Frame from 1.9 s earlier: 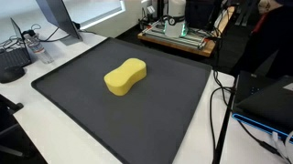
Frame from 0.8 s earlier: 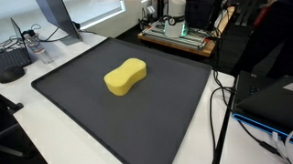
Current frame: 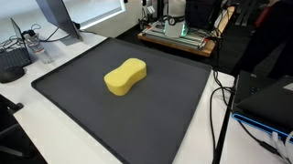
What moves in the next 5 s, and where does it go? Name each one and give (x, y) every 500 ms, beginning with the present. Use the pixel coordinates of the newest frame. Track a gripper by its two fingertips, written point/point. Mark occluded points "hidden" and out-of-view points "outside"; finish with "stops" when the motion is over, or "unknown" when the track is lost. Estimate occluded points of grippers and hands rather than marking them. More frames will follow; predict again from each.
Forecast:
gripper: (126, 2)/(142, 5) (133, 14)/(153, 17) (132, 16)/(152, 20) (139, 27)/(160, 32) (142, 41)/(162, 51) (131, 45)/(146, 60) (120, 45)/(126, 61) (103, 42)/(98, 58) (78, 37)/(71, 48) (79, 36)/(80, 39) (92, 35)/(96, 36)

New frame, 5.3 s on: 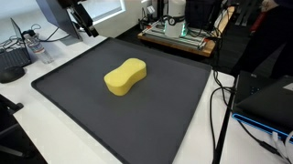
gripper: (92, 36)/(96, 37) (85, 38)/(88, 36) (88, 42)/(90, 38) (98, 40)/(102, 36) (107, 35)/(110, 31) (118, 30)/(122, 26) (129, 28)/(133, 24) (135, 28)/(140, 28) (137, 24)/(145, 27) (135, 24)/(145, 27) (135, 31)/(150, 34)

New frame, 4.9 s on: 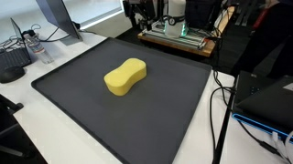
gripper: (135, 27)/(148, 30) (132, 41)/(148, 46) (128, 52)/(144, 59) (127, 53)/(144, 60) (127, 61)/(142, 71) (124, 69)/(138, 80) (118, 73)/(131, 85) (116, 77)/(128, 89) (117, 79)/(125, 87) (119, 81)/(122, 84) (121, 79)/(124, 81)

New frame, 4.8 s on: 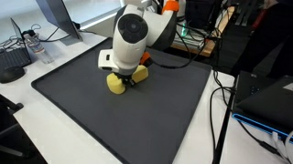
yellow sponge: (126, 76) (131, 69) (132, 65) (133, 66) (132, 67) (133, 70) stops
gripper: (120, 81)/(122, 83) (123, 73)/(126, 76) (125, 70)/(127, 72) (125, 69)/(128, 72) (125, 70)/(127, 73) (123, 69)/(129, 75) (125, 60)/(140, 71) (134, 57)/(151, 67) (139, 61)/(155, 72) (139, 64)/(155, 75) (135, 70)/(151, 80)

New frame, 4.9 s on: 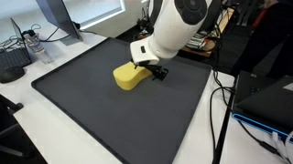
gripper: (136, 68)/(152, 78) (134, 76)/(149, 86) (134, 80)/(149, 89) (134, 80)/(150, 90) (130, 76)/(145, 88) (123, 65)/(137, 78) (118, 54)/(128, 64) (116, 50)/(126, 60) (110, 48)/(118, 57) (101, 46)/(105, 50) (103, 53)/(105, 55)

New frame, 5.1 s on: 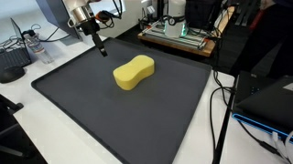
gripper: (104, 54)/(106, 56) (112, 57)/(114, 58) (121, 53)/(123, 52) (129, 47)/(129, 46) (139, 42)/(136, 44) (144, 39)/(141, 43) (139, 31)/(139, 37) (124, 30)/(130, 34) (112, 45)/(121, 46) (106, 60)/(115, 58) (107, 68)/(116, 65)

